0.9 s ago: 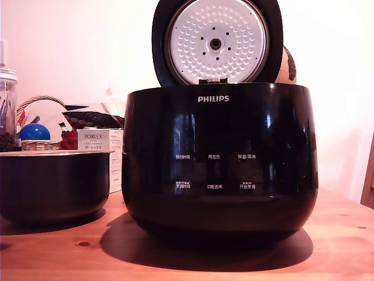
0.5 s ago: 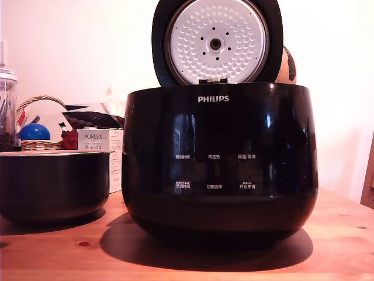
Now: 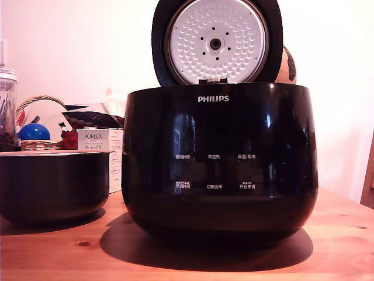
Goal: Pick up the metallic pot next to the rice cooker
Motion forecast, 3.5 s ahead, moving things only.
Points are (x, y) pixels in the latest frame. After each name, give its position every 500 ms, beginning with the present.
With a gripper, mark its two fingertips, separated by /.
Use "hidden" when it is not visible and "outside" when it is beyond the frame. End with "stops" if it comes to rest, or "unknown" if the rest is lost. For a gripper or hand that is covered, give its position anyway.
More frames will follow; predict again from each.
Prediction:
dark metallic pot: (53, 187) (53, 187) (53, 187) (53, 187) (53, 187) (46, 186) (28, 174) (34, 104)
black robot gripper: outside outside (0, 108)/(7, 103) (8, 149)/(20, 141) (24, 180)/(34, 171) (40, 176)/(43, 172) (14, 162)/(18, 158) (9, 91)/(13, 87)

